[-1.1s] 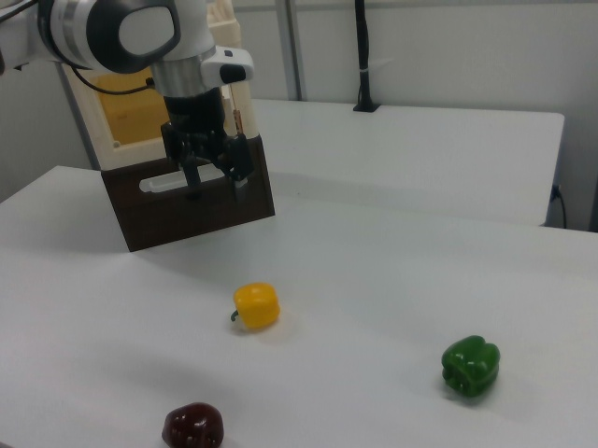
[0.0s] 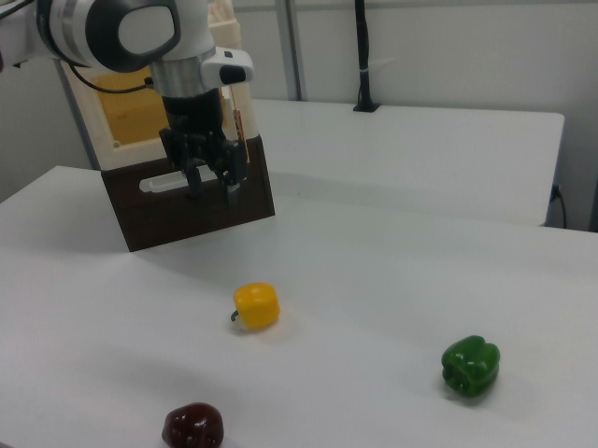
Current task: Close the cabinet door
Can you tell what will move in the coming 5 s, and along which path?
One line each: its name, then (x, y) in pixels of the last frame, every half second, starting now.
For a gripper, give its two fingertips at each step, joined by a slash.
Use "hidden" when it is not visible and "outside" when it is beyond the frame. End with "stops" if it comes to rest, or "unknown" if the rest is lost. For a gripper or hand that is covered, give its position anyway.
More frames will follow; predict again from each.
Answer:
cream cabinet door with orange handle: (233, 111) (233, 111) (233, 111) (225, 111) (208, 111) (190, 111) (175, 106) (172, 105) stops
gripper: (233, 203)/(198, 192) (216, 204)/(215, 204) (241, 189)/(240, 189) (277, 150)/(277, 150) (278, 140)/(277, 140) (243, 135)/(243, 135) (207, 135)/(206, 135) (166, 132)/(165, 132) (140, 130)/(139, 130) (134, 129)/(134, 129) (129, 118)/(128, 118)

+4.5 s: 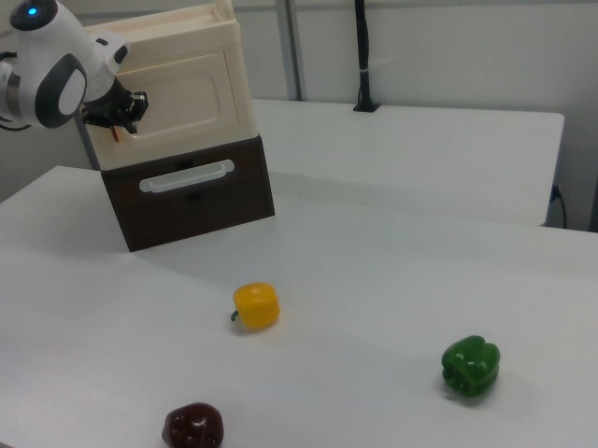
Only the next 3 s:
gripper: (134, 129)/(134, 129) (128, 118)/(128, 118) (127, 119)/(127, 119) (134, 144)/(133, 144) (161, 173)/(160, 173) (211, 198)/(190, 192) (212, 210)/(170, 199)

